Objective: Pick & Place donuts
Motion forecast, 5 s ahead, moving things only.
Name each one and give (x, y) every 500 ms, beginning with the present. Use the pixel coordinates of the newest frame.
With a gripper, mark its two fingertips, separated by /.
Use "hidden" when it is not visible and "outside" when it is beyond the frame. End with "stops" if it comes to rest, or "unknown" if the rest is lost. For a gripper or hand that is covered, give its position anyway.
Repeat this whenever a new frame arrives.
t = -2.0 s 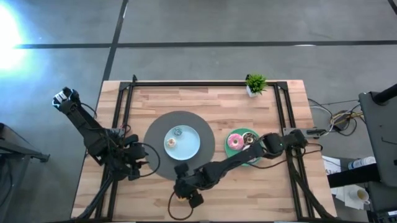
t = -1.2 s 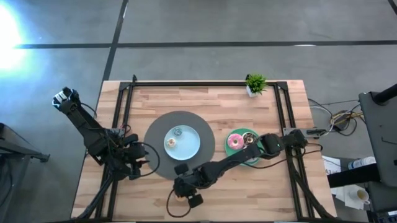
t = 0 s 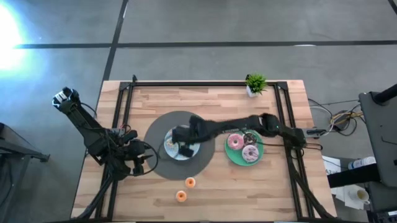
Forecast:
small bright pink donut: (190, 182) (190, 182) (190, 182) (190, 182) (190, 182) hidden hidden hidden (176, 128) (175, 125) (173, 123)
robot's left gripper: (151, 150)/(152, 155) (151, 148)/(153, 154) (150, 147)/(152, 152) (149, 145)/(151, 150) (149, 143)/(151, 149) (149, 144)/(151, 149) (149, 144)/(151, 149) (150, 143)/(152, 148) (155, 134)/(157, 140) (165, 125)/(168, 130) (172, 124)/(175, 129)
robot's right gripper: (186, 137)/(186, 137) (189, 137)/(189, 136) (190, 140)/(190, 134) (195, 165)/(192, 157) (195, 192)/(191, 184) (192, 192)/(189, 185) (192, 187)/(190, 182) (181, 169)/(181, 169) (176, 127)/(176, 128) (175, 119)/(175, 119) (174, 120)/(174, 120)

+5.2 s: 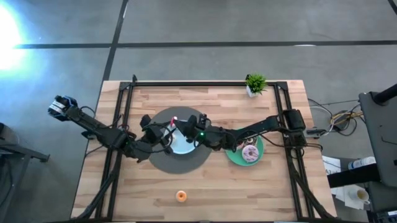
small bright pink donut: (173, 122) (173, 122) (173, 126) (175, 137) (177, 141) (179, 145) stops
robot's left gripper: (171, 122)/(175, 127) (172, 123)/(174, 125) (171, 125)/(171, 125) (176, 140)/(176, 140) (180, 144)/(179, 145) (176, 142)/(175, 147) (163, 148)/(163, 153) (159, 149)/(160, 155) stops
robot's right gripper: (174, 120)/(174, 120) (173, 122)/(173, 122) (179, 130)/(184, 130) (210, 116)/(217, 115) (209, 120)/(215, 118) (208, 126)/(214, 123) (195, 173)/(198, 165) (189, 203)/(187, 193) (185, 205)/(182, 198) (183, 202)/(182, 198) (181, 191)/(181, 191)

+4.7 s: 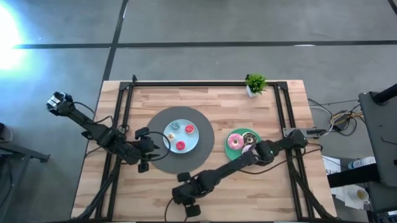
small yellow donut: hidden hidden (176, 144) (179, 131) (179, 126) (179, 126) (180, 126) (180, 127) (180, 128) hidden hidden
robot's left gripper: (159, 149)/(159, 154) (159, 148)/(159, 153) (163, 140)/(164, 146) (166, 133)/(168, 138) (171, 130)/(174, 135) (174, 126)/(178, 131) (177, 124)/(180, 129) (178, 126)/(179, 126) (182, 138)/(182, 138) (189, 137)/(189, 137) (191, 138)/(191, 138)
robot's right gripper: (182, 199)/(181, 197) (180, 180)/(180, 180) (177, 147)/(177, 147) (180, 132)/(180, 132) (180, 126)/(181, 126) (180, 126)/(180, 126) (181, 125)/(181, 125) (180, 126)/(180, 127) (202, 120)/(206, 120) (212, 115)/(216, 115) (212, 118)/(217, 118)

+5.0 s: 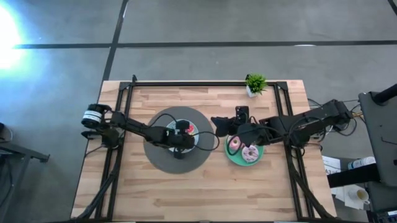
robot's left gripper: (191, 138)/(191, 138) (186, 138)/(185, 143) (179, 147)/(178, 153) (171, 141)/(171, 146) (174, 141)/(172, 145) (168, 133)/(165, 137) (163, 132)/(161, 136) (159, 130)/(157, 134) (159, 129)/(158, 133) (154, 133)/(151, 137) (153, 137)/(150, 141)
robot's right gripper: (212, 118)/(217, 118) (212, 119)/(217, 119) (219, 124)/(224, 122) (240, 123)/(244, 121) (251, 124)/(252, 120) (256, 122)/(256, 119) (258, 120)/(259, 116) (259, 119)/(259, 115) (253, 122)/(254, 118) stops

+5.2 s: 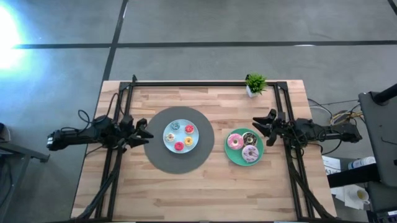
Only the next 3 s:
robot's right gripper: (252, 123)/(253, 119) (252, 123)/(253, 119) (252, 131)/(252, 126) (254, 142)/(252, 136) stops

